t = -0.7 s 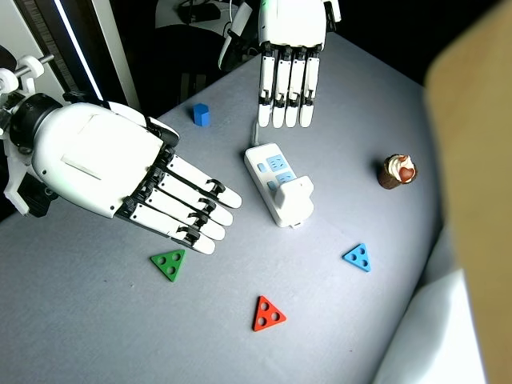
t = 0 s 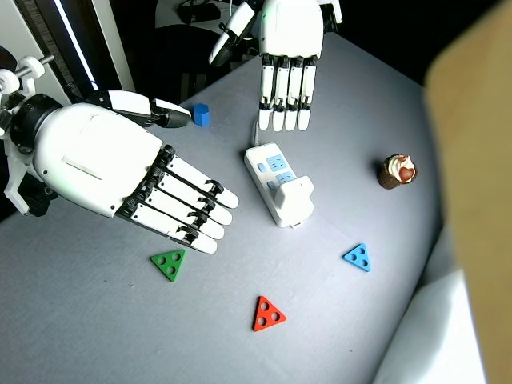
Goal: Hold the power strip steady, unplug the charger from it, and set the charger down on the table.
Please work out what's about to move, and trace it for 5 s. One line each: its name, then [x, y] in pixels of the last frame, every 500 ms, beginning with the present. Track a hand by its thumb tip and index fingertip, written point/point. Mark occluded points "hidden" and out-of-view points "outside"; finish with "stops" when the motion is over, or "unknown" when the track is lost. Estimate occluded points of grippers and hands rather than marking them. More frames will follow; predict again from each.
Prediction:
left robot hand: [189, 118]/[236, 202] [180, 133]/[236, 202] [178, 146]/[241, 203] [185, 154]/[250, 208] [192, 162]/[259, 213] [217, 168]/[278, 207] [244, 174]/[301, 205] [265, 180]/[322, 208] [276, 184]/[332, 206] [279, 188]/[326, 205] [279, 189]/[309, 198]
right robot hand: [213, 64]/[263, 128] [207, 79]/[254, 142] [205, 91]/[250, 152] [208, 99]/[254, 157] [211, 107]/[258, 163] [210, 114]/[257, 168] stops

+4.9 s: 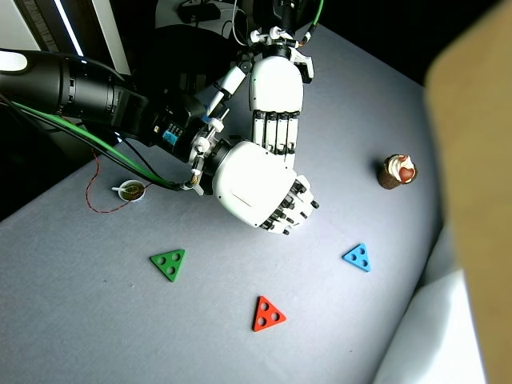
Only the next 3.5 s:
white charger: [294, 193] [287, 184] [281, 175] [270, 174] [254, 185] [243, 192] [237, 195] [231, 199]
left robot hand: [280, 190]/[310, 200] [274, 185]/[307, 190] [267, 179]/[305, 180] [257, 181]/[297, 174] [241, 195]/[282, 173] [226, 198]/[270, 174] [212, 192]/[259, 177] [197, 187]/[249, 180]
right robot hand: [208, 116]/[257, 169] [208, 116]/[257, 168] [207, 115]/[257, 168] [207, 115]/[257, 168] [207, 115]/[257, 168] [206, 111]/[255, 167] [205, 106]/[253, 164] [203, 101]/[251, 162]

